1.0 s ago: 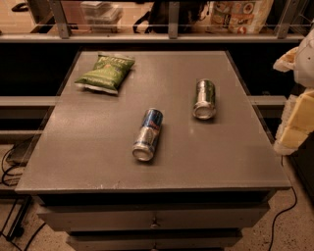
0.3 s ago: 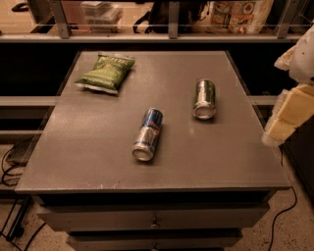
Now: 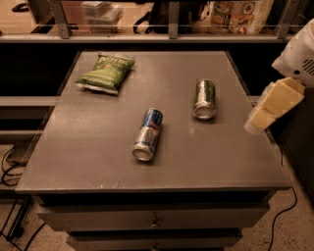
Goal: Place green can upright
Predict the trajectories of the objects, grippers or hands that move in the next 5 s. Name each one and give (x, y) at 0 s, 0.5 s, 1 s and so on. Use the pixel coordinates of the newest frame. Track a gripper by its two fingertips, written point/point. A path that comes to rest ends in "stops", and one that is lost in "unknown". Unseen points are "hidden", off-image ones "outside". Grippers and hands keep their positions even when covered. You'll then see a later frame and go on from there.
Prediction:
green can: (205, 99) (205, 99) (205, 99) (205, 99) (205, 99) (205, 99) (205, 99) (205, 100) (210, 99) (217, 90) (219, 81)
robot gripper with yellow fingers: (249, 129)/(274, 65) (231, 116)/(269, 67) (221, 108)/(263, 70) (206, 102)/(251, 71) (193, 98)/(241, 74) (182, 93)/(231, 76) (182, 93)/(223, 81) (187, 96)/(216, 87) (195, 97)/(216, 88) (197, 84)/(218, 75) (196, 73)/(216, 62)

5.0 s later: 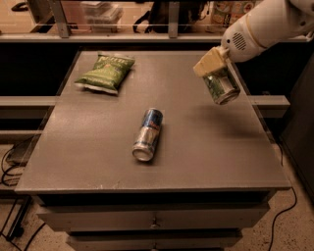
green can: (219, 81) (217, 76) (210, 75) (204, 77) (195, 83) (190, 84) (188, 85) (189, 88) (189, 92) (190, 99) (192, 109)
robot gripper with yellow fingers: (196, 73)/(216, 62) (195, 69)/(208, 53) (187, 68)/(197, 48) (181, 75)/(187, 51) (172, 86)/(174, 57) (167, 89)/(168, 59) (166, 90)/(168, 59) (168, 91)/(171, 60) (170, 92)/(176, 62) (172, 99)/(180, 70) (175, 107)/(184, 80)

